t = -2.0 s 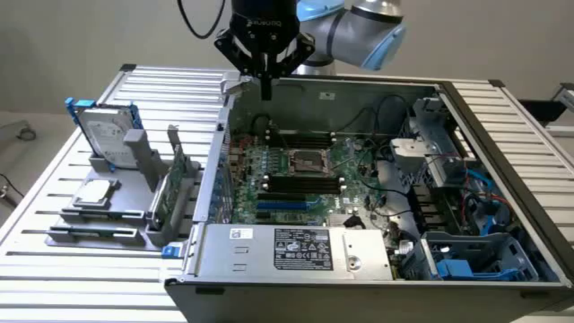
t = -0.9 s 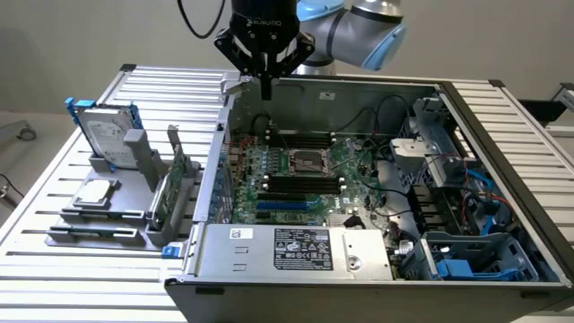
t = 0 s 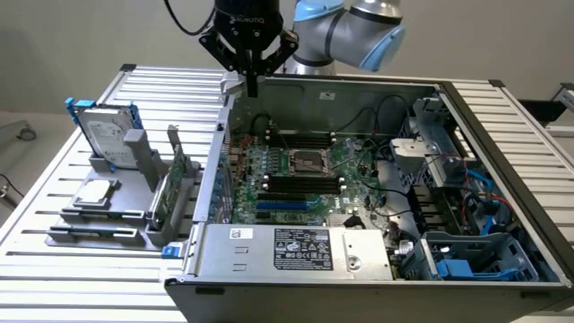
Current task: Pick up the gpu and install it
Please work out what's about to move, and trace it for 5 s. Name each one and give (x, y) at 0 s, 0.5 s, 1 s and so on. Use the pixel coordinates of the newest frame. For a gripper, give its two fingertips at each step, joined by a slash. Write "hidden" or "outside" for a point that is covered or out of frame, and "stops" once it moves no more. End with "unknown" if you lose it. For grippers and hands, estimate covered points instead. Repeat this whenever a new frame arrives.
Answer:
gripper: (253, 93)/(253, 93) (240, 90)/(240, 90) (226, 87)/(226, 87) (212, 87)/(211, 87) (197, 86)/(197, 86) (183, 86)/(182, 85) (170, 85)/(170, 85) (166, 87)/(165, 87) (164, 90)/(164, 90) (156, 92)/(156, 92) (153, 94)/(152, 93)

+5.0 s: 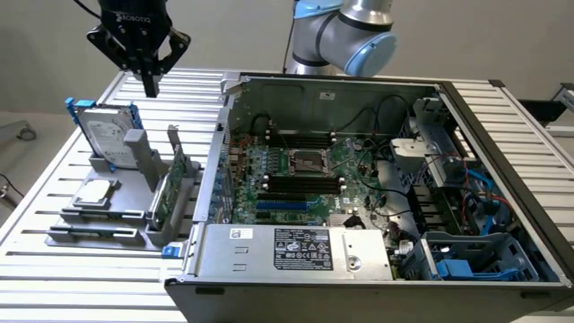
gripper: (153, 94)/(152, 93) (152, 95)/(151, 95) (155, 97)/(154, 97) (155, 99)/(154, 99) (154, 99)/(153, 99) (153, 99)/(153, 99) (153, 99)/(153, 99) (153, 99)/(153, 99) (154, 99)/(152, 99) (162, 99)/(144, 98) (161, 102)/(139, 102)

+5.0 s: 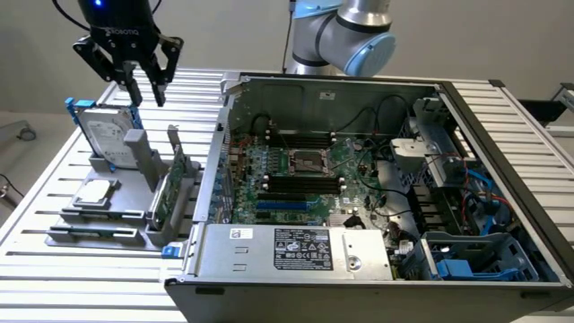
gripper: (161, 102)/(139, 102) (157, 116)/(135, 115) (154, 130)/(132, 130) (153, 141)/(131, 141) (153, 151)/(130, 151) (155, 157)/(133, 157) (163, 162)/(141, 161) (166, 162)/(145, 162) (168, 163)/(147, 163) (168, 166)/(148, 166) (169, 170)/(149, 169)

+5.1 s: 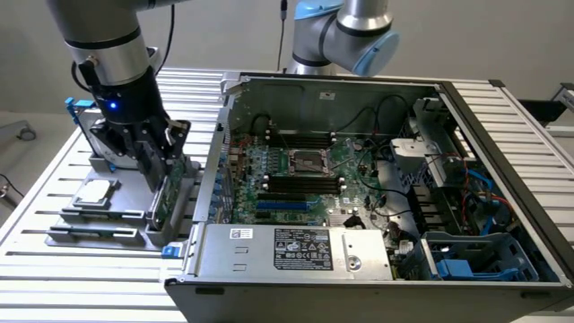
gripper: (169, 171)/(149, 170) (169, 174)/(149, 173) (170, 178)/(151, 177) (171, 181)/(152, 181) (171, 184)/(152, 184) (172, 185)/(153, 184) (173, 185)/(154, 185) (173, 185)/(154, 185) (172, 185)/(155, 185) stops

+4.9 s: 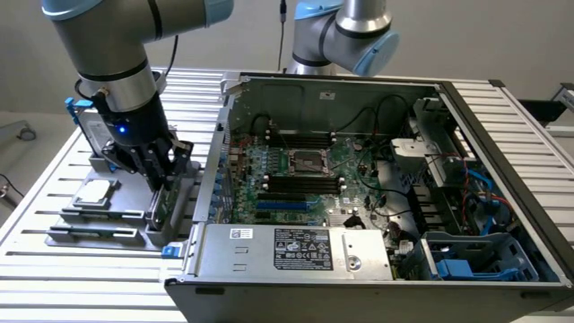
green graphics card: (169, 184) (169, 184) (169, 184) (169, 184) (169, 184) (167, 182) (165, 179) (163, 174) (161, 170) (157, 162) (154, 153)
gripper: (168, 186)/(159, 185) (168, 186)/(159, 185) (168, 186)/(159, 185) (168, 186)/(159, 185) (168, 185)/(159, 185) (168, 183)/(158, 183) (166, 180)/(157, 180) (164, 174)/(154, 174) (162, 169)/(152, 168) (158, 159)/(148, 159) (155, 149)/(144, 148)

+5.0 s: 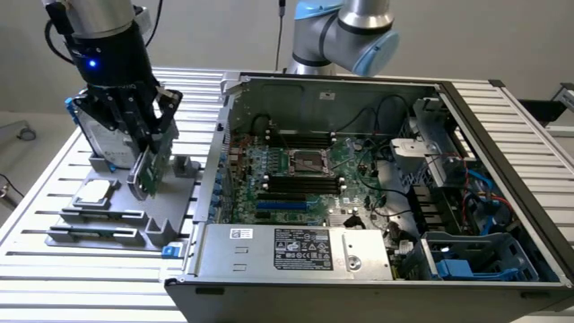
green graphics card: (154, 153) (159, 146) (165, 136) (175, 126) (186, 118) (200, 113) (216, 115) (234, 122) (251, 128) (269, 134) (280, 138)
gripper: (155, 149)/(144, 148) (159, 138)/(148, 137) (167, 126)/(155, 126) (177, 114)/(165, 114) (189, 101)/(176, 100) (203, 95)/(190, 94) (221, 97)/(208, 97) (240, 103)/(227, 103) (258, 110)/(245, 109) (275, 116)/(263, 115) (292, 122)/(280, 121)

